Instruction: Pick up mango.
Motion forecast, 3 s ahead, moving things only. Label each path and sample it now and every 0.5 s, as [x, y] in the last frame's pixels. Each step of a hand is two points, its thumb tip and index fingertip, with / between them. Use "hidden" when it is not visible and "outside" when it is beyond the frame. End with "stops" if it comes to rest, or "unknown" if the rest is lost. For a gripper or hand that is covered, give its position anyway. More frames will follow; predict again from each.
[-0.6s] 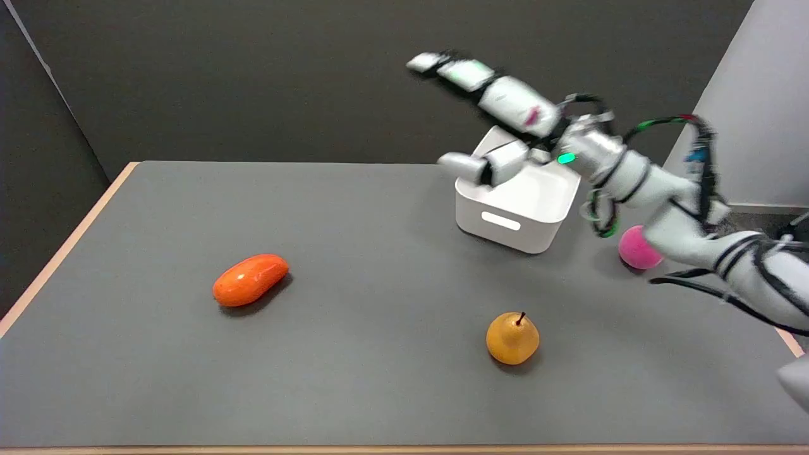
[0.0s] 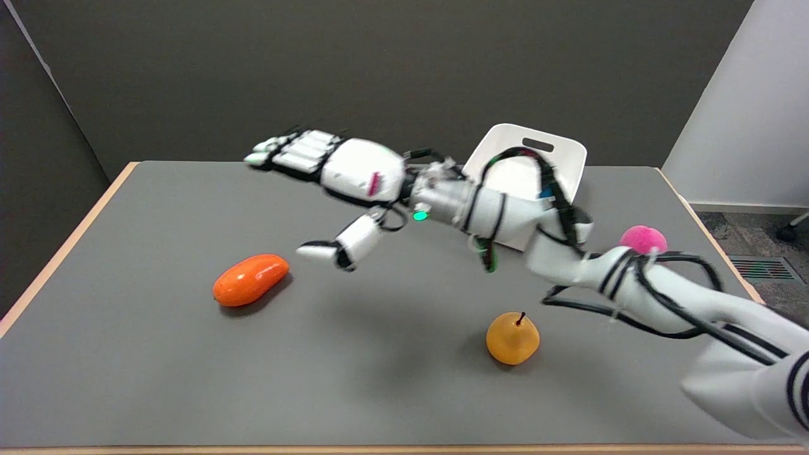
white five-fingered robot hand: [298, 252]/[247, 161] [227, 296]/[178, 219] [215, 320]/[176, 250] [234, 324]/[197, 260] [241, 322]/[217, 264] [248, 320]/[236, 268] [253, 318]/[248, 270]

